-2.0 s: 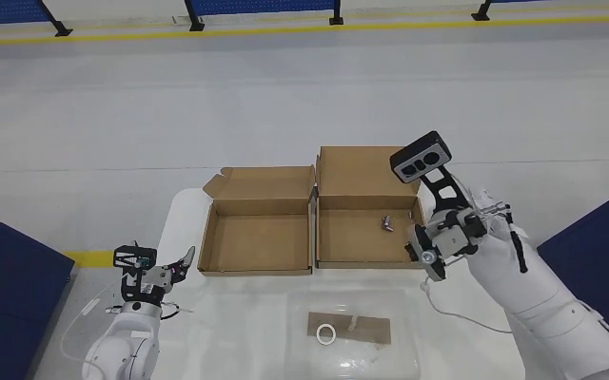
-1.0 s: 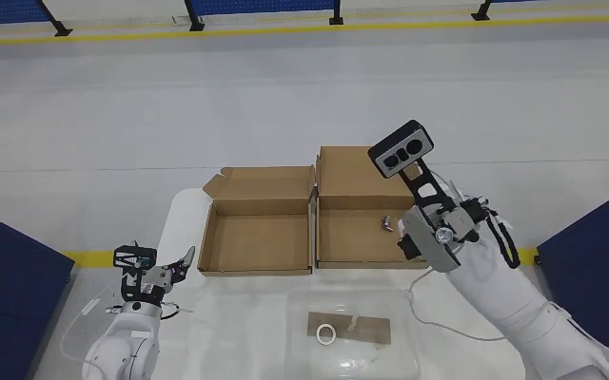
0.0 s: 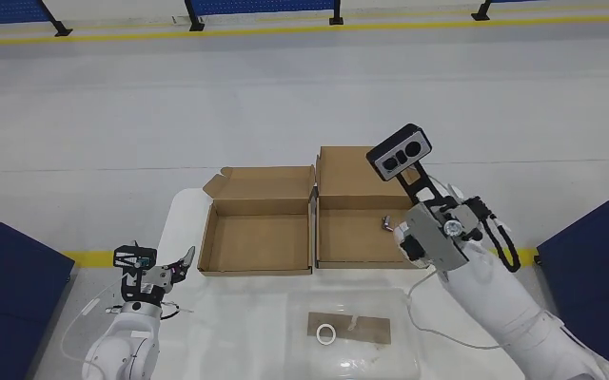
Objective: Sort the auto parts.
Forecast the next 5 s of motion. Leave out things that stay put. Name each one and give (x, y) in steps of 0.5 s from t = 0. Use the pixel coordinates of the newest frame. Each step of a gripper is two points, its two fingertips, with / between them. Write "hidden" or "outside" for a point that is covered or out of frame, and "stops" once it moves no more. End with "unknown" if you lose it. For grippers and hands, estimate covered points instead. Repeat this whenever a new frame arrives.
small metal bolt: (453, 228) (437, 221) (411, 227) (446, 222) (452, 229) (441, 239) (429, 241) (377, 219) (336, 205) (326, 196) (336, 202)
right gripper: (455, 223)/(445, 233) (440, 217)/(430, 226) (416, 222)/(406, 232) (449, 217)/(438, 226) (454, 224)/(444, 234) (444, 234)/(435, 243) (432, 237)/(424, 245) (379, 214)/(376, 222) (338, 200)/(338, 208) (328, 193)/(329, 200) (340, 200)/(341, 208)

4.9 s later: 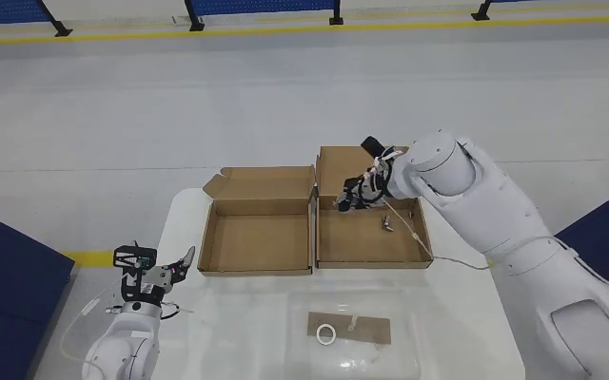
small metal bolt: (336, 202) hidden hidden hidden hidden hidden hidden hidden hidden (383, 235) (383, 235)
right gripper: (338, 199)/(339, 206) (347, 206)/(348, 213) (354, 213)/(355, 221) (361, 219)/(362, 227) (368, 224)/(369, 231) (376, 225)/(377, 233) (380, 227)/(381, 235) (382, 229)/(383, 236) (380, 224)/(384, 237) (364, 203)/(378, 232) (333, 167)/(356, 206)

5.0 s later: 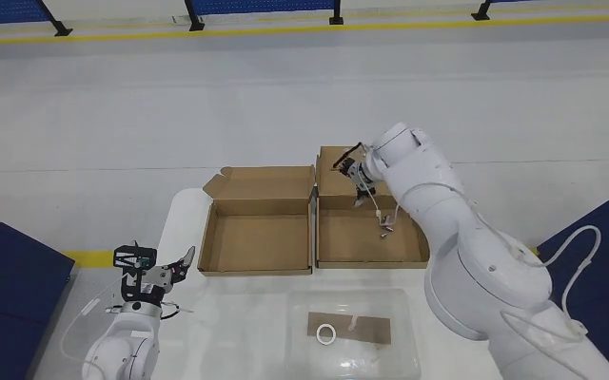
left gripper: (135, 241)/(193, 247) (135, 241)/(193, 247) (135, 241)/(193, 247) (135, 241)/(193, 247) (135, 241)/(193, 247) (135, 241)/(193, 247) (135, 241)/(193, 247) (135, 241)/(193, 247) (151, 238)/(209, 248) (162, 237)/(219, 249) (162, 237)/(219, 249)
right gripper: (333, 167)/(356, 206) (324, 155)/(345, 194) (322, 152)/(343, 192) (314, 138)/(327, 185) (315, 134)/(321, 183) (327, 121)/(315, 172) (369, 138)/(341, 191) (400, 155)/(364, 211) (411, 161)/(372, 218) (423, 165)/(381, 217) (477, 175)/(421, 216)

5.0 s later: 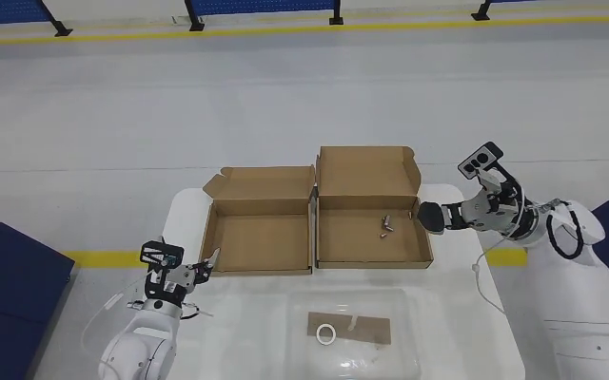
left gripper: (162, 237)/(219, 249) (216, 235)/(265, 265) (252, 249)/(289, 286) (272, 261)/(302, 300) (294, 274)/(316, 316) (315, 289)/(331, 332) (316, 291)/(332, 334) (317, 292)/(332, 334) (323, 300)/(339, 344) (327, 307)/(342, 351) (327, 309)/(341, 353)

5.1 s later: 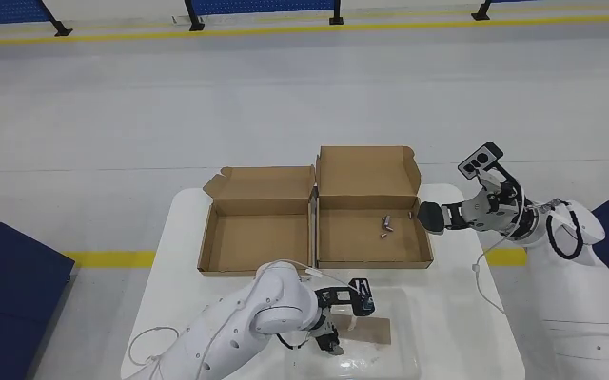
left gripper: (326, 310)/(341, 353) (324, 309)/(338, 350) (321, 308)/(335, 346) (321, 307)/(333, 343) (321, 307)/(332, 340) (321, 308)/(332, 339) (322, 311)/(331, 338) (324, 322)/(328, 337) (324, 326)/(327, 335) stops

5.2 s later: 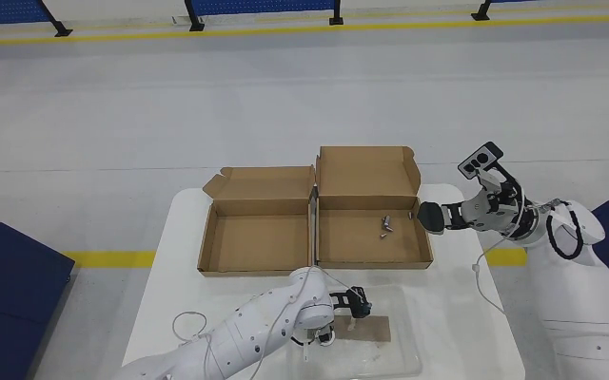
white plastic ring: (324, 335) (330, 333) (336, 332) (343, 315) (345, 309) (329, 288) (322, 276) (300, 265) (273, 254) (245, 241) (231, 236)
left gripper: (323, 328)/(325, 336) (328, 325)/(331, 334) (336, 325)/(338, 333) (344, 307)/(344, 316) (345, 300)/(345, 310) (327, 277)/(329, 288) (319, 265)/(321, 275) (296, 252)/(299, 264) (269, 239)/(271, 251) (243, 224)/(244, 238) (230, 218)/(231, 231)

